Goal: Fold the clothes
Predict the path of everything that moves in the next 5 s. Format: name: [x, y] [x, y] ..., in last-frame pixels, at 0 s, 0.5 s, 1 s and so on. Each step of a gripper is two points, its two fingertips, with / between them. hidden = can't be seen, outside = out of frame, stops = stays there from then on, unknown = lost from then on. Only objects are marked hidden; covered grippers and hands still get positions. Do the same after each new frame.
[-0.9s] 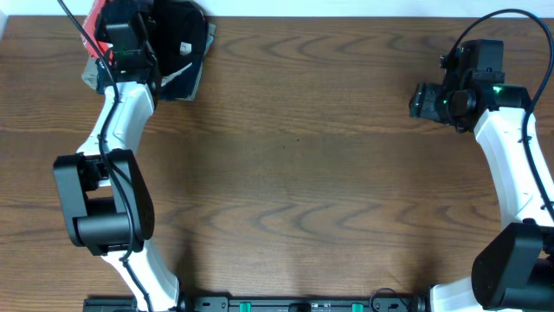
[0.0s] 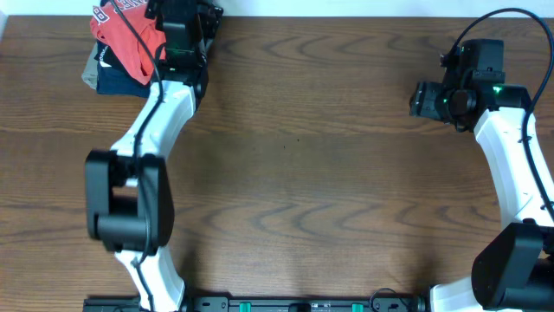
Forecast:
left gripper: [161, 10]/[206, 17] [171, 21]/[223, 36] [173, 28]/[227, 49] [174, 29]/[227, 51] [174, 30]/[227, 54] [175, 31]/[227, 55] [175, 31]/[227, 55] [175, 31]/[227, 55] [173, 42]/[225, 66] [171, 55]/[222, 80] [155, 91]/[208, 112]
right gripper: [448, 125]/[445, 76] [462, 106]/[459, 50] [485, 91]/[486, 33] [453, 115]/[475, 77] [422, 140]/[463, 122] [404, 158]/[457, 154] [402, 171]/[454, 169] [399, 177]/[449, 174] stops

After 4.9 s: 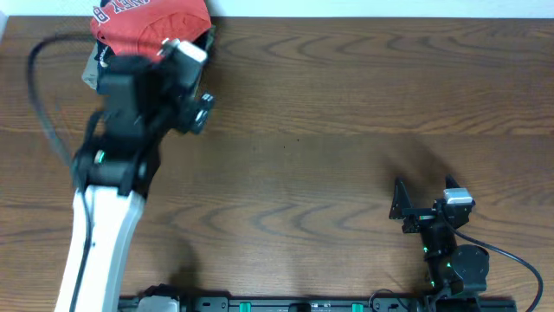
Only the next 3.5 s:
left gripper: [154, 75]/[208, 97] [161, 157]/[211, 173] [142, 178]/[191, 172] stops

